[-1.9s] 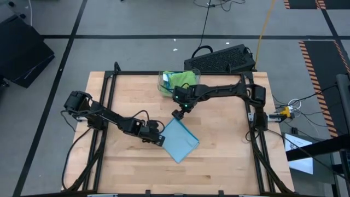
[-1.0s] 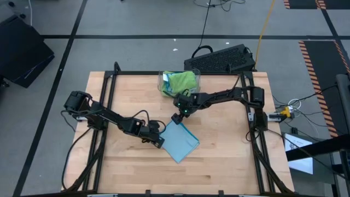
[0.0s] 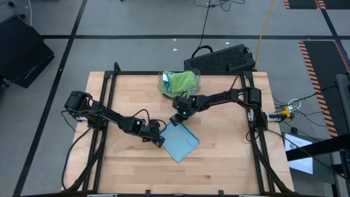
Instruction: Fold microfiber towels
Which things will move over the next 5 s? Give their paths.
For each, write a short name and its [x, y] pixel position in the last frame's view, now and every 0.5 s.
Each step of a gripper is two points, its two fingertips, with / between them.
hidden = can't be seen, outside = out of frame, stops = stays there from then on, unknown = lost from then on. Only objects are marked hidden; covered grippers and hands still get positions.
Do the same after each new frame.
blue microfiber towel: [178, 140] [178, 135] [179, 134] [179, 136] [179, 138] [179, 139] [180, 140] [183, 141] [185, 141] stops
robot's left gripper: [158, 138]/[159, 138] [160, 132]/[160, 132] [164, 136]/[164, 136] [168, 137]/[168, 137] [164, 133]/[164, 134] [165, 140]/[165, 140] [170, 144]/[170, 145] [174, 147]/[175, 149] [177, 149]/[180, 154] [178, 143]/[180, 145] [176, 150]/[177, 151]
robot's right gripper: [176, 123]/[176, 123] [177, 118]/[177, 118] [182, 118]/[182, 118] [187, 125]/[187, 124] [183, 122]/[183, 121] [185, 126]/[185, 126] [189, 129]/[189, 129] [192, 135]/[191, 131] [201, 139]/[198, 132] [188, 133]/[188, 129] [191, 138]/[191, 137]

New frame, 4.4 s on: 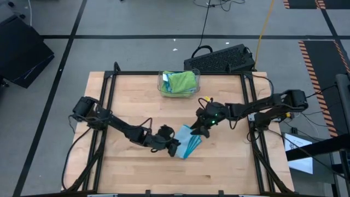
blue microfiber towel: [185, 141] [185, 143] [185, 143] [186, 143] [186, 143] [186, 143] [185, 143] [189, 130] [189, 108] [182, 84] [175, 75]
robot's left gripper: [180, 142]/[182, 144] [177, 151]/[178, 152] [172, 142]/[173, 144] [172, 145]/[174, 148] [174, 147]/[175, 149] [174, 146]/[174, 148] [175, 145]/[176, 147] [174, 121]/[178, 128] [170, 112]/[175, 118] [152, 111]/[157, 115] [152, 112]/[157, 115]
robot's right gripper: [191, 134]/[191, 129] [190, 137]/[191, 136] [196, 130]/[197, 130] [195, 132]/[201, 132] [187, 138]/[195, 135] [184, 141]/[189, 139] [187, 138]/[187, 137] [189, 130]/[189, 130] [192, 112]/[193, 111] [182, 79]/[183, 79] [176, 70]/[177, 70]

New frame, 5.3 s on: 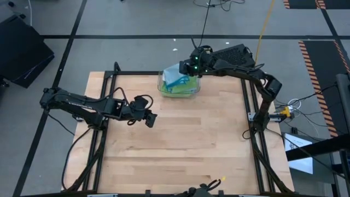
blue microfiber towel: [176, 76] [179, 80] stops
robot's left gripper: [152, 111]/[157, 115] [152, 111]/[157, 115] [152, 118]/[157, 123] [154, 116]/[159, 121] [160, 114]/[164, 117] [160, 113]/[164, 116] [160, 103]/[163, 108] [143, 95]/[143, 95] [138, 110]/[138, 110] [144, 112]/[144, 112] [149, 117]/[149, 117]
robot's right gripper: [179, 71]/[179, 72] [185, 76]/[190, 77] [188, 71]/[194, 73] [182, 66]/[183, 66] [186, 74]/[186, 74] [191, 78]/[191, 78] [188, 74]/[188, 74] [187, 90]/[187, 90] [180, 113]/[180, 113] [192, 118]/[192, 118] [212, 119]/[212, 119]

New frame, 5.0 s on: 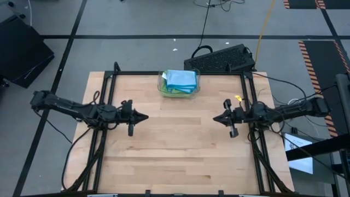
robot's left gripper: [149, 117]/[149, 117] [144, 115]/[144, 115] [140, 113]/[140, 113] [139, 114]/[139, 114] [137, 115]/[137, 115] [137, 118]/[137, 118] [137, 114]/[137, 114] stops
robot's right gripper: [212, 119]/[212, 119] [219, 120]/[219, 120] stops

